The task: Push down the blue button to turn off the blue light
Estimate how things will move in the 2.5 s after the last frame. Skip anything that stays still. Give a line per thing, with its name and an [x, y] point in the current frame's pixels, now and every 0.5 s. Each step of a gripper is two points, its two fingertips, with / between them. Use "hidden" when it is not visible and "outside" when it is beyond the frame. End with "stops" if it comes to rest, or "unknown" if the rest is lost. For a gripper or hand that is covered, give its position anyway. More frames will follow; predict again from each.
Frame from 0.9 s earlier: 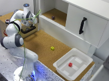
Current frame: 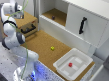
gripper: [20, 17]/[13, 16] [14, 14]/[7, 14] [14, 13]/[7, 14] [13, 14]/[8, 15] [11, 16]/[10, 16] [11, 18]/[11, 18]

